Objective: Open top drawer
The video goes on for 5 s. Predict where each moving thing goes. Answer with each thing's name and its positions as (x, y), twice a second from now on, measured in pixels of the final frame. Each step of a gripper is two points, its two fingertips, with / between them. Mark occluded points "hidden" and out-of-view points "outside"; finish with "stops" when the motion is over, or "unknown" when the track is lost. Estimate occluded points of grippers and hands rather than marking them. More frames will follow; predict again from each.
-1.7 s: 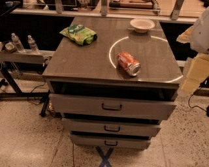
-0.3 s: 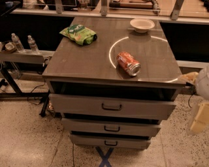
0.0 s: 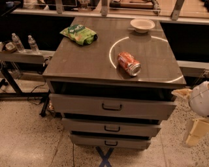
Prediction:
grey wooden drawer with black handle: (112, 97) (112, 97) (112, 97) (112, 97) (112, 97) (112, 98) (112, 101) (112, 105) (112, 106) (112, 108) (112, 109)
robot gripper with yellow fingers: (172, 93)/(186, 145) (169, 94)/(182, 145) (164, 95)/(173, 143) (156, 95)/(162, 139) (149, 96)/(152, 136) (146, 98)/(145, 126) (146, 105)/(145, 122) (147, 113)/(147, 123) (149, 115)/(151, 131) (152, 117)/(155, 139) (159, 113)/(167, 151)

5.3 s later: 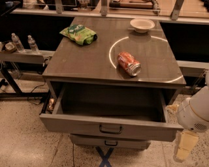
grey wooden drawer with black handle: (112, 110) (112, 110) (112, 110) (112, 110) (112, 110) (112, 110) (111, 114) (111, 120) (111, 124) (110, 129) (110, 129)
robot gripper with yellow fingers: (166, 108)/(178, 160) (157, 104)/(160, 132) (148, 106)/(149, 115) (143, 108)/(143, 110) (140, 111)/(140, 113) (141, 114)/(141, 116) (144, 120)/(144, 123) (145, 125)/(145, 128) (148, 139)/(149, 142) (151, 140)/(151, 143) (157, 143)/(158, 147)

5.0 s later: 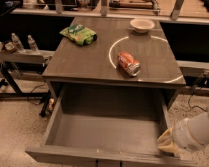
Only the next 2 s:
robot gripper with yellow fingers: (157, 143)/(158, 147) (169, 125)/(170, 129) outside outside outside

